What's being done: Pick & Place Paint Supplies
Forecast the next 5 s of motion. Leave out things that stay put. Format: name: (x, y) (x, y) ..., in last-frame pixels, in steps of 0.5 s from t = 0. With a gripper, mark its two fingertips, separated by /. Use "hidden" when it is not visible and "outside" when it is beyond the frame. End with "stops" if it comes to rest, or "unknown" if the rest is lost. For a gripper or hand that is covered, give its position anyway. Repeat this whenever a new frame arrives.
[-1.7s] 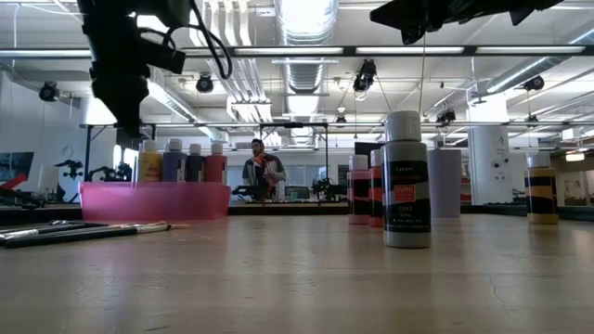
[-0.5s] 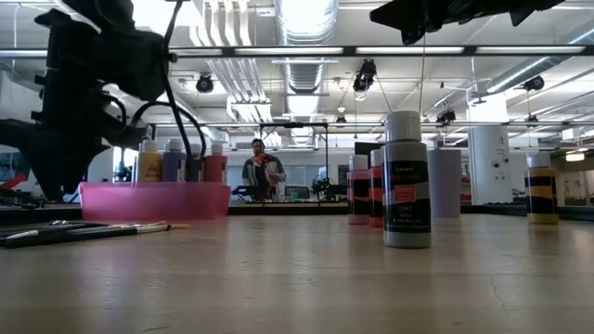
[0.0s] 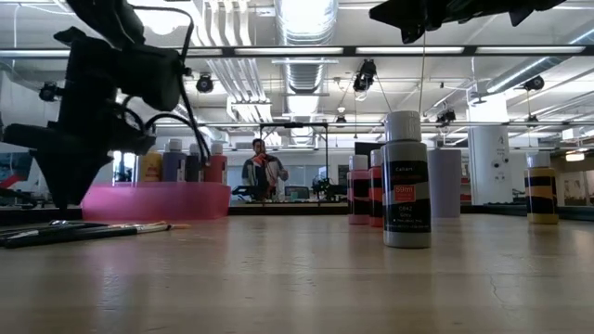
small black paintbrush: (95, 224) (95, 224) (92, 224) (94, 223) (113, 223) (113, 223) (113, 223) (113, 223) (117, 221) (136, 210) (153, 207)
robot's left gripper: (73, 201)/(60, 205) (64, 215)/(52, 219) (52, 230)/(40, 235) (49, 231)/(47, 232) (94, 198)/(94, 198) (121, 196)/(116, 198) (110, 212)/(100, 216) (99, 231)/(88, 237) (86, 242)/(85, 243) (114, 216)/(113, 217) (144, 187)/(144, 187)

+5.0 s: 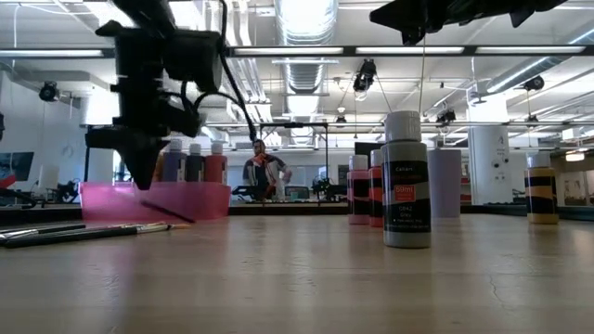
small black paintbrush: (153, 207) (152, 218) (151, 220) (151, 220) (151, 220) (152, 220) (160, 207) (203, 143) (267, 70) (291, 51) (293, 52)
robot's left gripper: (144, 187)/(144, 187) (158, 167)/(157, 168) (128, 190)/(122, 196) (107, 204)/(101, 209) (110, 216)/(103, 221) (107, 221)/(106, 222) (104, 210)/(104, 210) (156, 138)/(156, 138) (258, 56)/(258, 56) (269, 52)/(269, 52) (279, 53)/(279, 52)
robot's right gripper: (369, 18)/(369, 18) (367, 31)/(367, 31) (367, 32)/(367, 32) (367, 32)/(367, 32) (367, 32)/(367, 32) (367, 32)/(367, 32) (367, 32)/(367, 32) (383, 61)/(383, 61) (367, 54)/(366, 53) (339, 49)/(339, 31) (308, 37)/(307, 19)

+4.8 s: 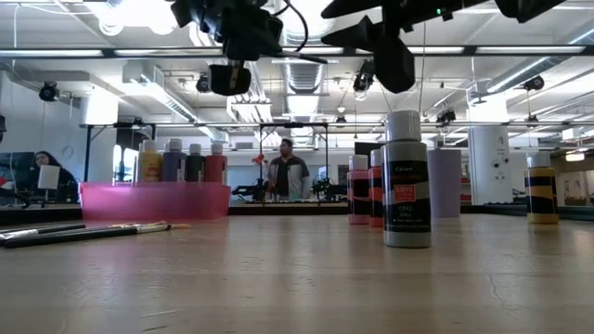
small black paintbrush: (291, 54) (295, 49) (298, 45) (305, 43) (324, 53) (351, 68) (394, 69) (415, 80) (426, 112) (431, 134) (433, 145)
robot's left gripper: (277, 55)/(277, 55) (283, 46)/(283, 45) (287, 37)/(287, 36) (286, 34)/(286, 33) (286, 45)/(286, 30) (261, 100)/(265, 83) (262, 114)/(268, 107) (265, 129)/(271, 124) (258, 153)/(265, 149) (256, 162)/(263, 157) (255, 165)/(262, 160)
robot's right gripper: (321, 41)/(320, 20) (301, 42)/(299, 25) (301, 45)/(300, 32) (297, 41)/(297, 41) (305, 45)/(305, 45) (343, 59)/(343, 59) (391, 46)/(391, 46) (411, 68)/(411, 68) (420, 100)/(420, 100) (423, 117)/(423, 117) (426, 128)/(426, 128)

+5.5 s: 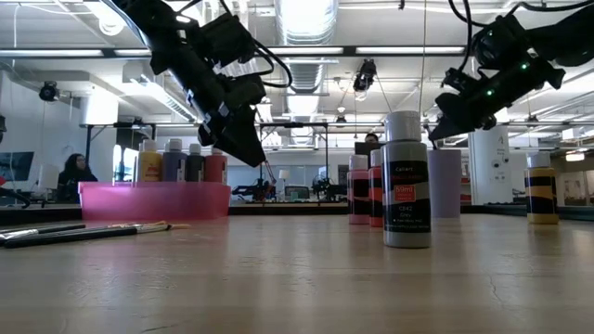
small black paintbrush: (437, 156) (441, 168) hidden hidden hidden hidden hidden hidden hidden hidden hidden
robot's left gripper: (255, 164)/(262, 160) (255, 164)/(262, 160) (257, 163)/(264, 158) (245, 166)/(250, 159) (209, 132)/(215, 128) (167, 118)/(177, 117) (181, 167)/(193, 167) (177, 197)/(190, 196) (176, 217)/(189, 218) (176, 230)/(185, 232) (192, 224)/(193, 224)
robot's right gripper: (430, 140)/(430, 140) (435, 150)/(436, 150) (430, 144)/(435, 144) (411, 95)/(418, 98) (394, 73)/(395, 75) (365, 63)/(365, 64) (358, 58)/(359, 61) stops

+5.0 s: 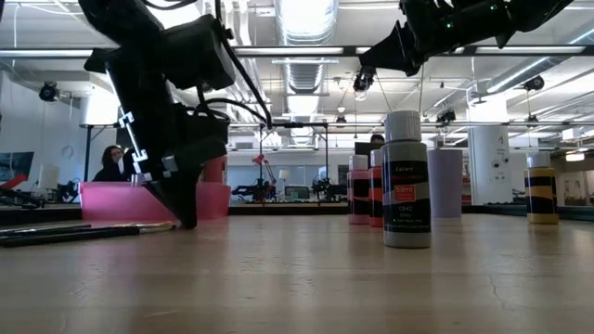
orange-bristled fan paintbrush: (133, 226) (178, 141) (222, 76) (264, 44) (272, 38) (271, 38) (271, 39) (273, 50) (303, 68) (350, 60) (394, 71)
robot's left gripper: (192, 224)/(193, 224) (246, 135)/(246, 134) (276, 30)/(276, 30) outside outside outside outside outside (257, 52)/(262, 52) (228, 116)/(231, 122) (232, 113)/(234, 118)
robot's right gripper: (359, 60)/(360, 64) (360, 65)/(360, 67) (358, 36)/(357, 40) (335, 18)/(331, 25) (312, 8)/(305, 21) outside outside (288, 6)/(288, 6) (305, 39)/(305, 39) (349, 33)/(349, 34) (396, 43)/(396, 43)

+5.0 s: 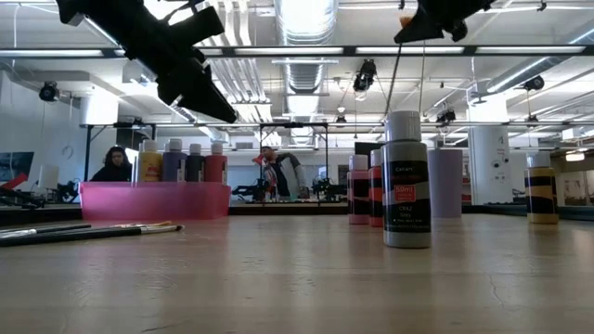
orange-bristled fan paintbrush: (394, 71) (422, 97) (432, 109) (437, 130) (437, 149) (441, 164) (444, 173) stops
robot's left gripper: (232, 113)/(234, 118) (230, 117)/(232, 123) (230, 116)/(232, 122) (230, 117)/(232, 122) (230, 117)/(232, 123) (230, 117)/(232, 123) (230, 117)/(232, 123) (230, 117)/(232, 123) (230, 117)/(232, 122) (223, 121)/(226, 124) (221, 105)/(224, 94)
robot's right gripper: (396, 43)/(396, 43) (420, 69)/(420, 69) (426, 79)/(426, 79) (429, 103)/(429, 103) (429, 122)/(429, 122) (433, 139)/(433, 139) (436, 146)/(438, 146) (432, 141)/(438, 141) (407, 96)/(414, 98) (394, 54)/(395, 56) (375, 9)/(375, 9)

